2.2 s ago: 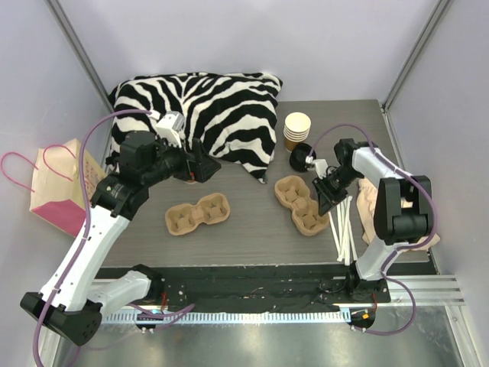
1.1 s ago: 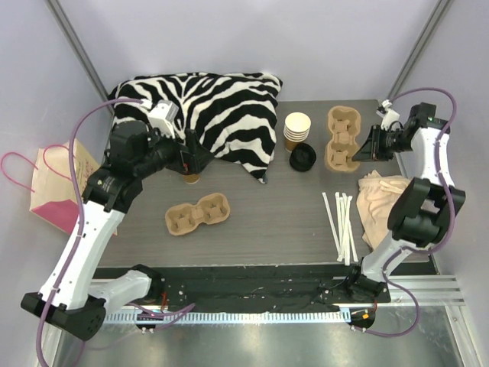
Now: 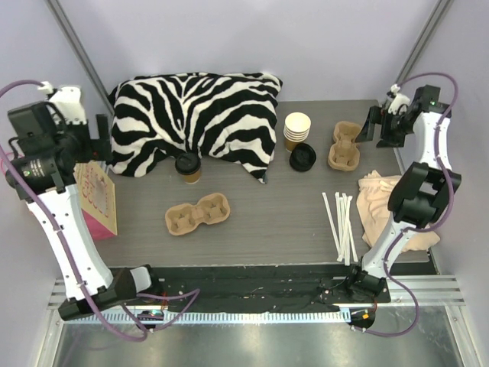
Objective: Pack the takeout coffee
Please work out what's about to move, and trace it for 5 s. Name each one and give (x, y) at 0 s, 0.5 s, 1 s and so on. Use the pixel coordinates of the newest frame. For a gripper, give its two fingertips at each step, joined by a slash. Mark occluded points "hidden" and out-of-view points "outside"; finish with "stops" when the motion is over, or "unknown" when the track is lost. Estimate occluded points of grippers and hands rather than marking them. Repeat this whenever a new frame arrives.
tan and pink paper bag: (81, 195) (81, 193) (84, 186) (136, 160) (242, 184) (271, 192) (275, 193) (275, 193) (275, 193) (273, 193) (269, 197)
robot's left gripper: (73, 145)/(110, 145) (53, 183)/(87, 177) (80, 186)/(85, 185) (137, 136)/(137, 136) (239, 185)/(239, 185) (268, 201)/(268, 201) (275, 201)/(275, 201) (276, 202)/(276, 202) (277, 203)/(277, 203) (253, 176)/(269, 198) (178, 148)/(200, 162)
robot's right gripper: (357, 140)/(377, 146) (344, 135)/(364, 137) (339, 136)/(360, 137) (345, 132)/(367, 131) (347, 139)/(371, 139) (334, 153)/(353, 153) (310, 154)/(328, 151) (297, 156)/(312, 150) (297, 156)/(302, 154) (298, 157)/(298, 157) (297, 163)/(297, 163)

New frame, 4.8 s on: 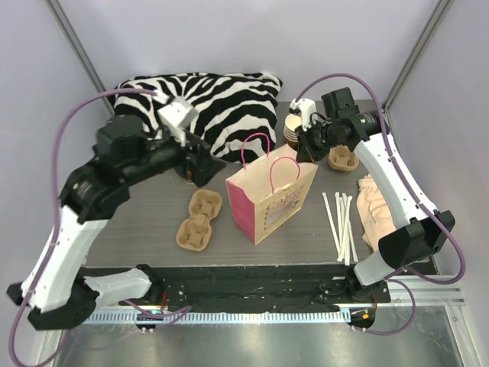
brown pulp cup carrier: (199, 220) (199, 220) (199, 220) (199, 220) (200, 220) (204, 217) (204, 189) (197, 126) (211, 127) (231, 146) (248, 160)
tan and pink paper bag: (270, 194) (269, 200) (271, 207) (269, 213) (271, 215) (274, 214) (273, 213) (267, 224) (269, 222) (266, 222) (264, 218)
robot's left gripper: (204, 141)/(228, 162) (178, 165)/(194, 174) (195, 173)/(203, 193) (203, 180)/(204, 199) (211, 184)/(210, 200) (211, 194)/(211, 196) (199, 164)/(199, 164) (168, 101)/(168, 101) (170, 103)/(170, 103) (195, 116)/(195, 116) (229, 137)/(229, 137)
robot's right gripper: (297, 159)/(297, 159) (298, 168)/(298, 168) (299, 174)/(299, 174) (292, 174)/(292, 174) (288, 175)/(288, 175) (287, 171)/(287, 171) (283, 171)/(283, 171) (274, 180)/(274, 180) (271, 177)/(271, 177) (270, 173)/(270, 173) (273, 169)/(273, 169)

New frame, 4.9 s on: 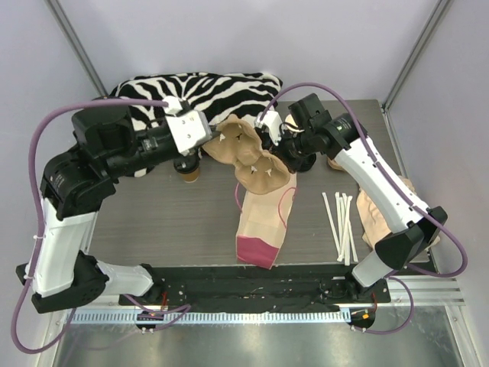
brown pulp cup carrier: (246, 154) (252, 173) (258, 199) (259, 219) (252, 227) (253, 229) (258, 234) (260, 231) (257, 233) stops
tan and pink paper bag: (265, 219) (262, 217) (260, 216) (257, 222) (251, 223) (251, 227) (257, 231) (263, 229) (260, 231) (257, 233) (255, 234)
robot's left gripper: (221, 131)/(221, 131) (241, 155)/(241, 155) (256, 188)/(256, 188) (262, 198)/(262, 198) (258, 220)/(258, 220) (260, 219)/(260, 219) (271, 220)/(271, 220) (274, 223)/(274, 223) (275, 220)/(275, 220) (260, 217)/(260, 217) (263, 215)/(263, 215)
robot's right gripper: (272, 170)/(272, 170) (275, 170)/(275, 170) (272, 162)/(272, 162) (260, 181)/(260, 181) (261, 182)/(261, 182) (262, 189)/(262, 189) (261, 189)/(261, 189) (261, 186)/(261, 186) (260, 188)/(260, 188) stops

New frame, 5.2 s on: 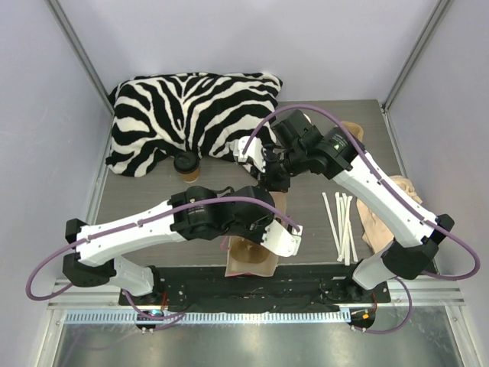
tan and pink paper bag: (254, 234) (253, 234) (255, 236) (255, 236) (254, 235) (254, 235) (254, 232) (257, 230) (260, 228) stops
robot's left gripper: (262, 219)/(262, 219) (258, 220)/(258, 220) (258, 222)/(258, 222) (258, 222)/(258, 222) (257, 217)/(256, 225) (262, 212)/(258, 232) (266, 217)/(260, 241) (242, 173)/(245, 209) (168, 152)/(193, 169) (165, 171)/(190, 172) (173, 161)/(198, 166)
robot's right gripper: (257, 189)/(257, 189) (257, 192)/(257, 192) (256, 194)/(256, 194) (256, 194)/(256, 194) (257, 195)/(257, 195) (256, 195)/(256, 195) (256, 192)/(256, 192) (261, 193)/(261, 193) (266, 188)/(266, 188) (268, 184)/(268, 184) (275, 186)/(275, 186)

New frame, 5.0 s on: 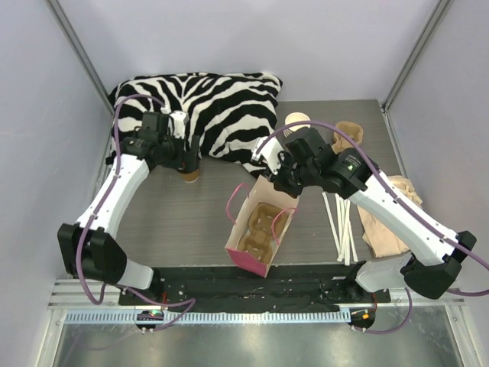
coffee cup with black lid: (188, 167) (188, 167) (188, 167) (188, 167) (188, 167) (188, 168) (188, 171) (199, 154) (219, 141) (237, 165) (255, 189)
robot's left gripper: (173, 161)/(198, 165) (174, 155)/(197, 161) (175, 157)/(197, 163) (178, 158)/(197, 164) (180, 157)/(197, 163) (180, 158)/(197, 163) (180, 163)/(197, 169) (183, 141)/(200, 147) (200, 113)/(215, 131) (244, 152)/(250, 179) (253, 169)/(258, 193)
robot's right gripper: (275, 186)/(275, 186) (276, 180)/(276, 180) (275, 176)/(275, 176) (275, 175)/(275, 175) (276, 174)/(276, 174) (276, 175)/(276, 175) (271, 183)/(281, 169) (272, 182)/(280, 165) (274, 179)/(279, 171) (274, 177)/(275, 176) (275, 179)/(275, 179)

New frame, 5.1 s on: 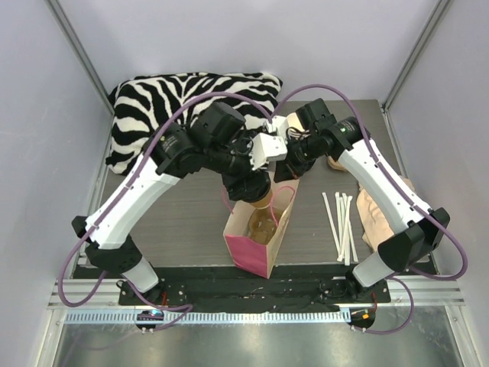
tan and pink paper bag: (261, 225) (257, 227) (255, 223) (254, 221) (255, 217) stops
coffee cup with black lid: (257, 192) (252, 207) (246, 213) (248, 195) (255, 163) (204, 138) (189, 177) (195, 182) (194, 185) (192, 191) (192, 191)
robot's left gripper: (253, 173)/(257, 196) (258, 187)/(261, 210) (256, 198)/(258, 221) (256, 176)/(259, 201) (252, 141)/(261, 169) (188, 97)/(211, 111) (179, 167)/(196, 171) (185, 169)/(201, 174) (185, 172)/(201, 178) (181, 174)/(201, 182) (177, 170)/(196, 178)
robot's right gripper: (275, 179)/(275, 179) (276, 182)/(276, 182) (275, 178)/(287, 162) (274, 178)/(283, 162) (278, 179)/(283, 172) (280, 173)/(280, 173) stops

